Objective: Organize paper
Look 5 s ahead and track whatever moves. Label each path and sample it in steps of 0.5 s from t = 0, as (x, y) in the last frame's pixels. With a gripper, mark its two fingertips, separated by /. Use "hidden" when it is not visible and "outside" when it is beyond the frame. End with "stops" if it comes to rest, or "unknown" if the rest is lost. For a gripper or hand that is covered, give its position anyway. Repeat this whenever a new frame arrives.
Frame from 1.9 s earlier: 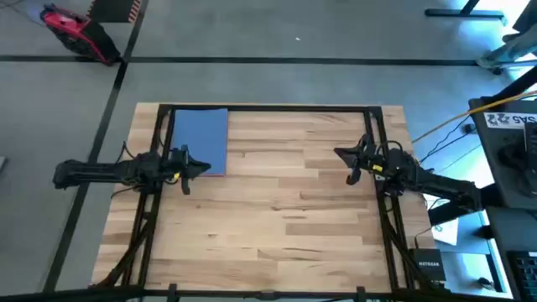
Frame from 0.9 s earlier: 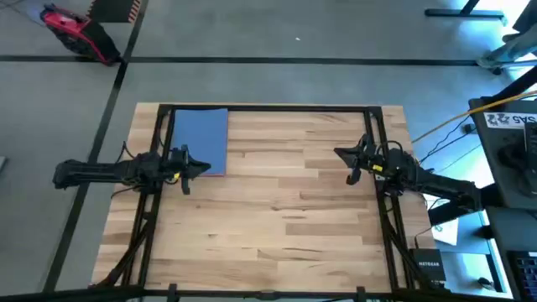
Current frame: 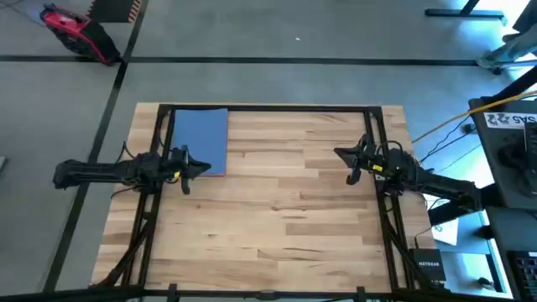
left gripper: (211, 165)/(211, 167) (209, 158)/(209, 159) (201, 144)/(201, 146) (219, 163)/(218, 164) (225, 176)/(223, 178) (218, 175)/(215, 178) (217, 168)/(213, 178) stops

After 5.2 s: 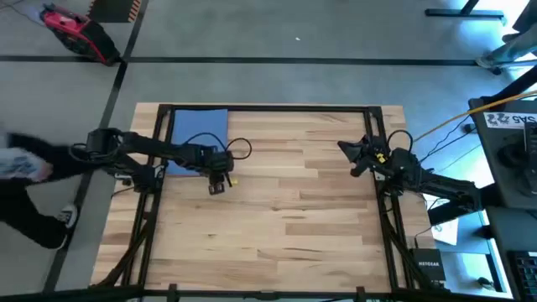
blue paper sheet: (198, 142) (201, 148) (234, 153) (245, 154) (250, 155) (255, 156) (265, 155) (274, 153) (281, 152) (286, 152) (292, 152)
left gripper: (213, 170)/(212, 173) (216, 174)/(215, 177) (242, 176)/(241, 178) (250, 176)/(249, 177) (254, 175)/(252, 177) (258, 174)/(256, 176) (258, 167)/(257, 169) (259, 161)/(257, 162) (267, 155)/(266, 156) (280, 149)/(279, 151) (294, 144)/(293, 146)
right gripper: (337, 142)/(337, 143) (337, 142)/(337, 143) (339, 139)/(339, 141) (339, 135)/(339, 137) (339, 131)/(339, 133) (339, 128)/(339, 129) (335, 130)/(335, 131) (332, 132)/(332, 133) (327, 136)/(328, 138) (322, 142)/(323, 144) (317, 148)/(318, 149)

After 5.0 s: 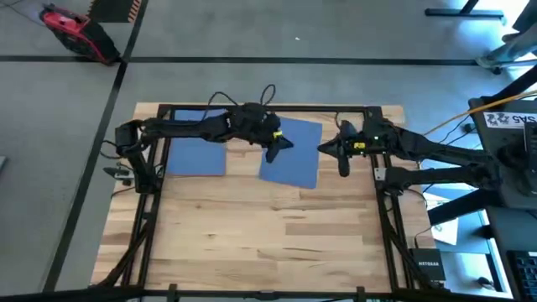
blue paper sheet: (292, 152) (292, 152) (292, 152) (292, 152) (287, 161) (284, 168) (284, 168) (285, 168) (284, 180) (275, 207) (254, 214)
left gripper: (294, 144)/(293, 146) (292, 138)/(291, 139) (265, 141)/(264, 143) (240, 147)/(240, 148) (236, 151)/(236, 153) (241, 156)/(240, 157) (254, 161)/(253, 163) (266, 165)/(264, 167) (264, 178)/(262, 179) (256, 203)/(254, 204) (235, 214)/(233, 216)
right gripper: (317, 148)/(318, 149) (310, 155)/(311, 157) (306, 157)/(307, 159) (300, 155)/(301, 157) (298, 164)/(299, 166) (290, 160)/(291, 162) (291, 147)/(292, 148) (304, 140)/(305, 142) (308, 140)/(309, 142) stops

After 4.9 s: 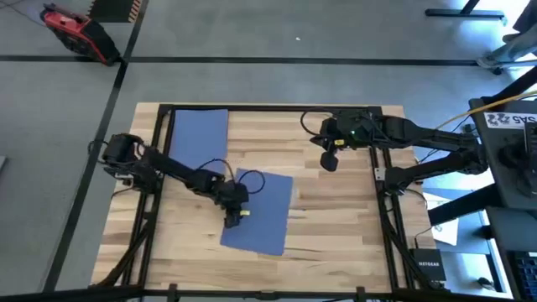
blue paper sheet: (258, 211) (237, 225) (214, 224) (213, 224) (213, 224) (212, 225) (198, 237) (184, 232) stops
left gripper: (239, 211)/(237, 213) (217, 226)/(216, 227) (202, 232)/(201, 234) (205, 233)/(203, 235) (221, 231)/(219, 232) (219, 237)/(217, 238) (206, 248)/(204, 250) (195, 246)/(193, 247) (209, 228)/(206, 230) (214, 188)/(211, 193) (215, 168)/(211, 179)

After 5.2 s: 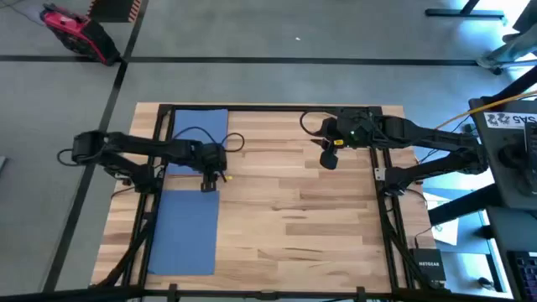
blue paper sheet: (198, 142) (198, 142) (198, 142) (198, 142) (199, 142) (200, 143) (200, 143) (201, 145) (206, 152) (210, 159) (209, 172)
left gripper: (214, 166)/(211, 179) (214, 167)/(211, 179) (213, 167)/(210, 180) (212, 168)/(210, 179) (213, 169)/(210, 179) (213, 169)/(211, 179) (212, 172)/(211, 177) (212, 175)/(211, 178) (212, 182)/(211, 184) (212, 189)/(211, 190) (204, 202)/(202, 204)

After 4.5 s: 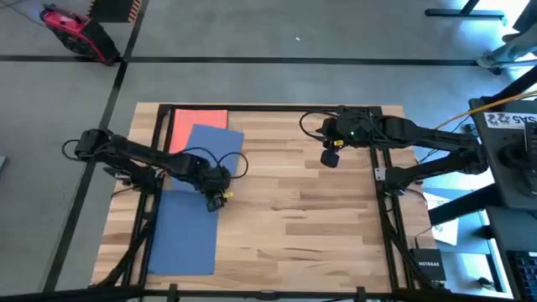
blue paper sheet: (210, 159) (209, 172) (206, 188) (205, 212) (206, 230) stops
left gripper: (212, 189)/(211, 190) (204, 202)/(202, 204) (197, 220)/(195, 222) (195, 247)/(193, 249) (198, 269)/(197, 271) (204, 274)/(198, 277) (214, 270)/(206, 276) (227, 259)/(218, 268) (235, 238)/(230, 248) (243, 214)/(241, 227) (240, 212)/(242, 225)

